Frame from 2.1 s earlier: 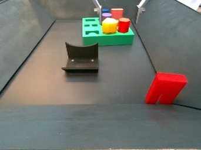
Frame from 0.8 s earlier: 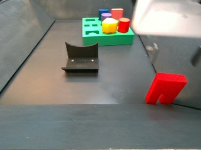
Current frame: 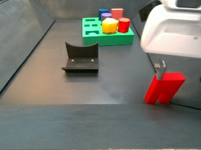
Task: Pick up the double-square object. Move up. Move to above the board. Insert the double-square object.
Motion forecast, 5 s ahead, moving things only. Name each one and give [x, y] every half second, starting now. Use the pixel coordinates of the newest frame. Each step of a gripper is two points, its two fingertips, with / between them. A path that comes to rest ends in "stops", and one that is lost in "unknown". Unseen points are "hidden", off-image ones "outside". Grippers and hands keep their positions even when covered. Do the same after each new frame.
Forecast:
red double-square block: [164, 88] [164, 88] [163, 87] [163, 87] [163, 87] [164, 87] [164, 86] [164, 86] [165, 83] [167, 77] [170, 68]
gripper: [161, 77]/[199, 82] [166, 80]/outside [162, 81]/[195, 80] [156, 80]/[185, 75] [152, 84]/[178, 78] [153, 88]/[179, 81] [160, 91]/[175, 86] [164, 92]/[175, 88] [161, 89]/[172, 85] [163, 82]/[176, 79] [166, 73]/[179, 71]

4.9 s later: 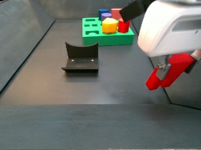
red double-square block: [170, 70] [170, 56] [167, 29] [153, 6] hidden hidden hidden hidden hidden hidden hidden
gripper: [166, 75]/[179, 72] [166, 61]/[182, 60] [174, 36]/[193, 35] [146, 5]/[164, 4] outside outside outside outside outside outside outside

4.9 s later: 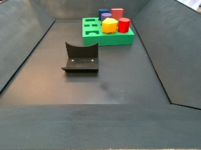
red double-square block: hidden hidden [88, 0] [90, 4] [92, 8] [93, 10] [92, 12] [91, 13] [92, 13] [94, 15] [94, 17]
gripper: outside outside outside outside [88, 5]/[96, 6] [89, 10]/[97, 11] [89, 11]/[97, 11] [86, 11]/[93, 12] [89, 12]/[97, 13] [89, 13]/[97, 14] [90, 16]/[98, 17]

